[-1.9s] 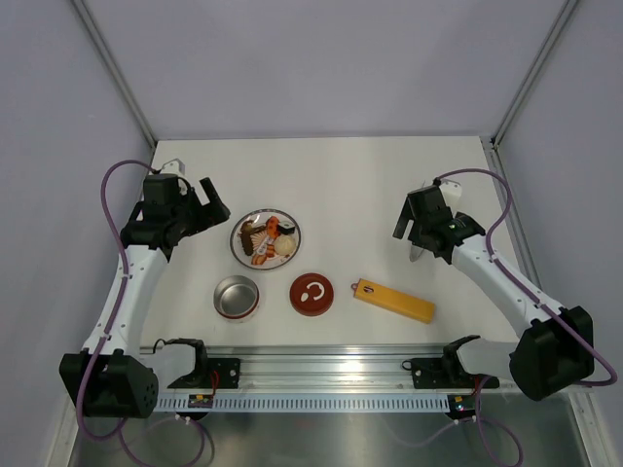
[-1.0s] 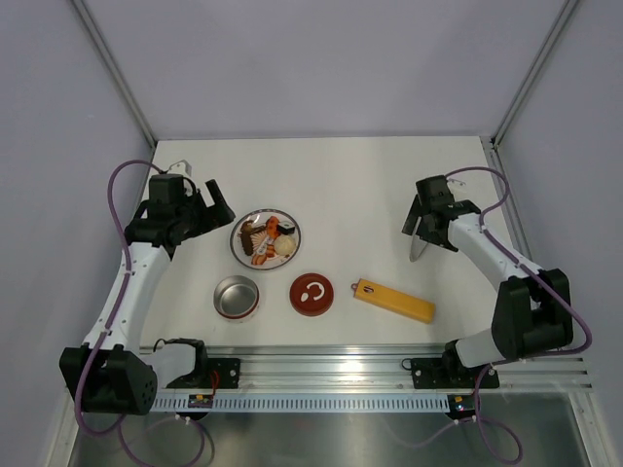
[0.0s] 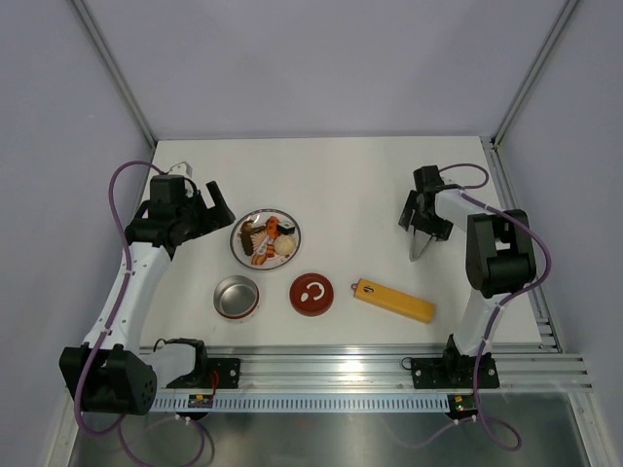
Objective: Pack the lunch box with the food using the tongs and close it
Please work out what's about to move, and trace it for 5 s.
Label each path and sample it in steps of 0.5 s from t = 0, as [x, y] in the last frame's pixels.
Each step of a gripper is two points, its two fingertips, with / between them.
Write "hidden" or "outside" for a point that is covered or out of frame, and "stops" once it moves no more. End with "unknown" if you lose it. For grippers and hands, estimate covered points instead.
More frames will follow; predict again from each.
metal tongs: [428, 221] [414, 222] [378, 226] [374, 223] [373, 222] [372, 215] [367, 207] [347, 229] [338, 232] [323, 226] [312, 232]
robot's right gripper: [409, 229]/[437, 239] [417, 228]/[426, 230] [374, 235]/[385, 232] [362, 233]/[388, 227] [362, 234]/[385, 232] [371, 231]/[378, 230] [367, 209]/[373, 208] [344, 239]/[353, 237] [336, 239]/[346, 236] [321, 233]/[334, 229] [310, 237]/[324, 233]

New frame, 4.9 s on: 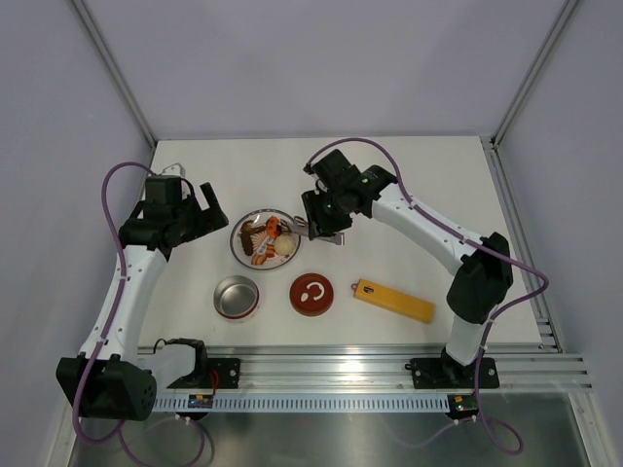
metal tongs: [312, 232] [310, 233] [309, 235] [306, 233] [305, 233] [300, 234] [292, 244] [279, 267] [266, 286] [267, 293] [266, 296]
sushi roll: [286, 228] [286, 228] [286, 228] [286, 228] [285, 228] [277, 229] [263, 238] [246, 262] [232, 282] [237, 290] [237, 293]
robot's left gripper: [193, 232]/[226, 219] [193, 232]/[226, 219] [193, 232]/[226, 218] [193, 232]/[226, 219] [193, 232]/[226, 219] [191, 232]/[224, 218] [186, 230]/[219, 216] [179, 229]/[213, 213] stops
robot's right gripper: [311, 237]/[325, 233] [308, 239]/[323, 234] [306, 240]/[322, 236] [303, 238]/[318, 234] [306, 237]/[315, 234] [304, 234]/[314, 230] [295, 251]/[304, 246] [284, 273]/[293, 266] [270, 292]/[278, 283] [271, 298]/[278, 289] [267, 303]/[278, 289]

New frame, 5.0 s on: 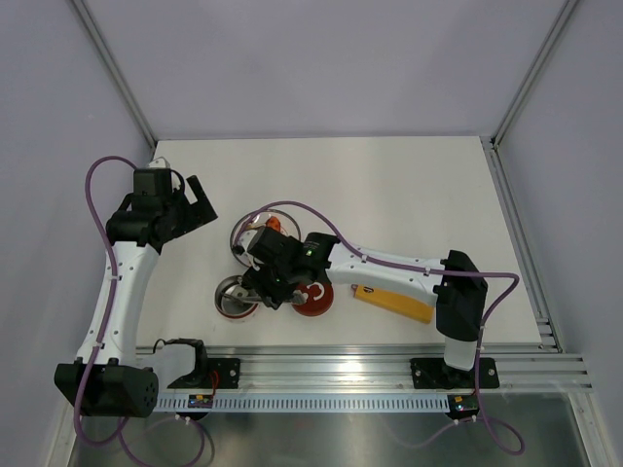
metal tongs: [266, 296] [266, 287] [275, 267] [286, 246] [288, 241] [289, 250] [289, 256] [288, 257] [287, 253] [269, 271] [260, 291]
small red sausage: hidden hidden hidden [269, 251] [269, 251] [269, 251] [269, 250] [270, 249] [266, 245] [244, 259] [234, 285]
robot's right gripper: [267, 303]/[278, 289] [268, 297]/[276, 287] [274, 274]/[280, 268] [285, 249]/[292, 246] [283, 244]/[290, 241] [287, 264]/[298, 258] [286, 267]/[299, 261] [285, 268]/[297, 262] [286, 264]/[293, 261] [271, 272]/[278, 267] [262, 300]/[268, 295]

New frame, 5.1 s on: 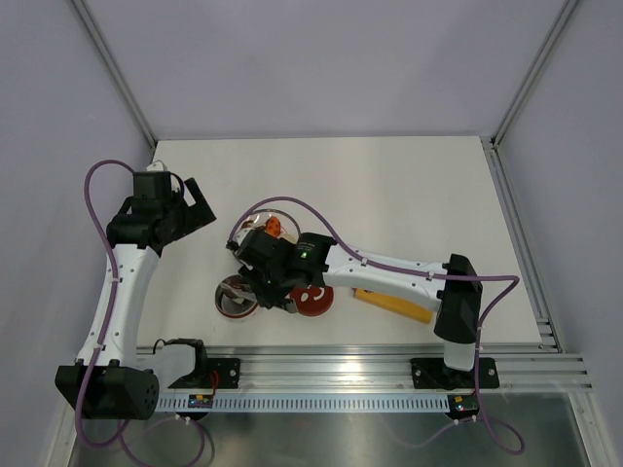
metal tongs: [259, 297] [259, 299] [262, 286] [277, 264] [280, 264] [281, 264] [282, 262] [283, 265] [285, 267] [286, 265] [287, 261]
small red sausage: [234, 293] [234, 301] [234, 301] [238, 308] stops
striped pork belly piece: hidden hidden hidden [258, 258] [258, 258] [260, 256] [263, 252] [263, 253] [265, 254] [265, 252] [263, 246]
robot's right gripper: [262, 302]/[268, 297] [259, 306]/[271, 295] [263, 292]/[275, 281] [278, 271]/[292, 261] [281, 274]/[295, 264] [282, 275]/[295, 265] [285, 270]/[297, 262] [284, 272]/[296, 263] [287, 274]/[300, 264] [289, 271]/[298, 264] [289, 264]/[298, 257]

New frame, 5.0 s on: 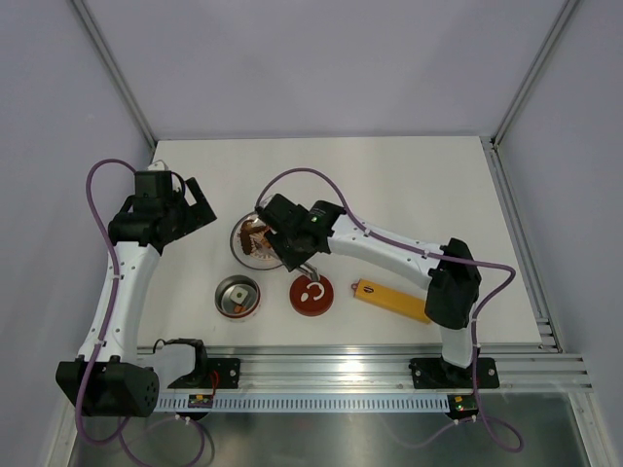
metal tongs: [287, 261] [280, 267] [268, 292] [268, 298] [265, 298] [262, 294] [259, 283] [274, 264] [327, 231] [355, 225] [360, 223]
striped pork belly piece: [264, 246] [254, 247] [241, 280] [242, 290] stops
robot's right gripper: [289, 265]/[298, 258] [282, 272]/[291, 264] [272, 298]/[281, 288] [271, 305]/[279, 296] [267, 306]/[278, 292] [264, 301]/[275, 288] [261, 290]/[272, 276] [270, 271]/[282, 259] [331, 237]/[346, 230] [350, 232]/[364, 227] [356, 216]/[370, 213]

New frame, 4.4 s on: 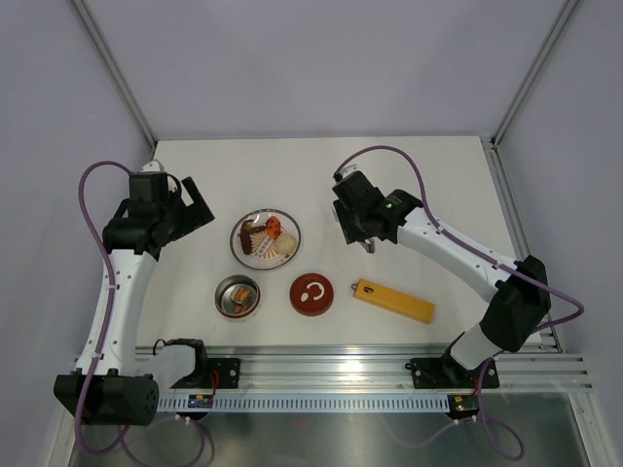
metal tongs: [354, 226] [359, 223] [364, 221] stops
robot's left gripper: [176, 231]/[209, 214] [176, 231]/[209, 214] [177, 233]/[210, 215] [178, 235]/[211, 218] [179, 240]/[212, 223] [182, 242]/[217, 228] [241, 252]/[275, 263] [287, 277]/[311, 298] [301, 285]/[322, 305] [305, 287]/[322, 303] [308, 287]/[319, 297]
robot's right gripper: [350, 233]/[364, 228] [356, 222]/[370, 218] [361, 217]/[377, 214] [354, 211]/[384, 205] [316, 249]/[346, 236] [315, 279]/[338, 270] [357, 252]/[383, 250] [404, 238]/[431, 244] stops

